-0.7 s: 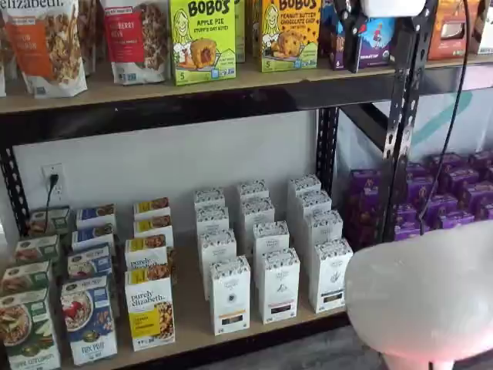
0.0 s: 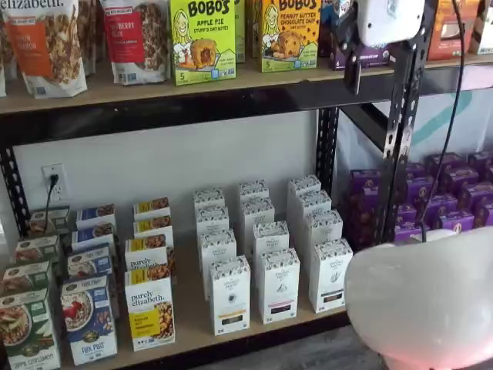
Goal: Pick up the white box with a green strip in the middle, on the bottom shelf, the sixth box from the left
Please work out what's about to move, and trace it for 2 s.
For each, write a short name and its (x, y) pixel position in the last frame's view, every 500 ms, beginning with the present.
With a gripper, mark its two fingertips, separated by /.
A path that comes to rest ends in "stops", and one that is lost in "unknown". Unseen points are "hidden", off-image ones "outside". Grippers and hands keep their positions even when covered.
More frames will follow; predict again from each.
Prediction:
white robot gripper with black fingers: (355, 94)/(404, 87) (346, 136)/(392, 129) (342, 188)/(383, 180) (336, 228)/(376, 220) (329, 249)/(366, 241)

